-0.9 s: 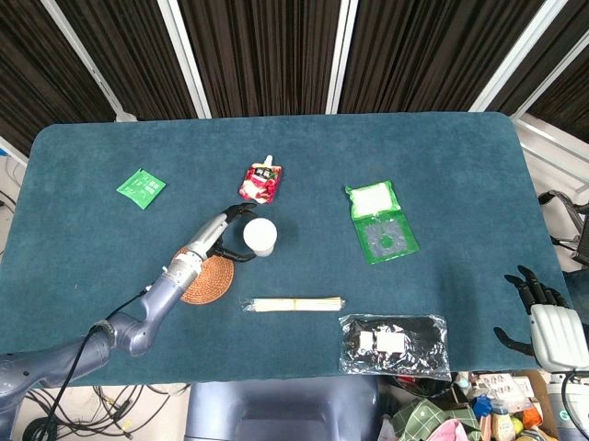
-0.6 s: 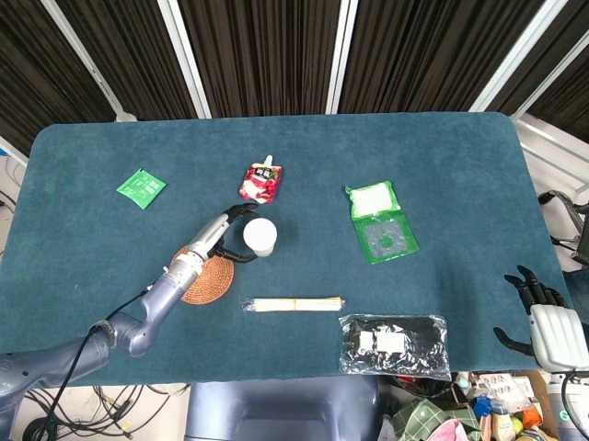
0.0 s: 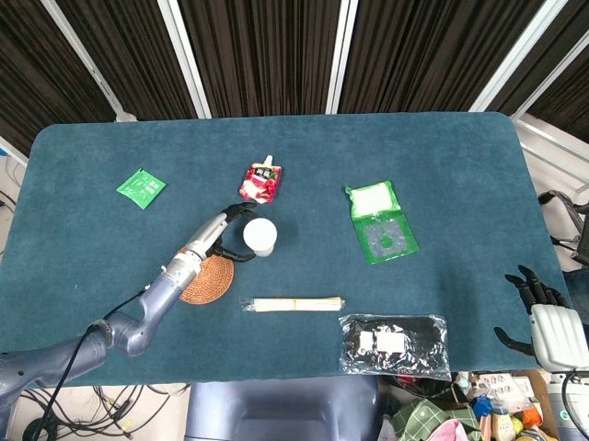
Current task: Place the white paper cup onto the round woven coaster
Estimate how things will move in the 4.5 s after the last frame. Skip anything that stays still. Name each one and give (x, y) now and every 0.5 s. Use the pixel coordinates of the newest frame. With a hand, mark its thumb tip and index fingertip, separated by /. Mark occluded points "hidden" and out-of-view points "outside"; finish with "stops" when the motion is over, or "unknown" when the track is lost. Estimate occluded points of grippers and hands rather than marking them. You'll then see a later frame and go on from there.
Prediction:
white paper cup: (260, 237) (260, 237) (260, 235) (262, 235) (233, 240) (186, 255) (186, 262) (193, 263) stops
left robot hand: (255, 255)/(256, 205) (258, 255)/(259, 204) (259, 247)/(262, 208) (259, 246)/(264, 208) (229, 255)/(237, 214) (183, 271)/(190, 230) (183, 278)/(190, 238) (189, 280)/(195, 236) (183, 286)/(188, 228) (144, 293)/(151, 226)

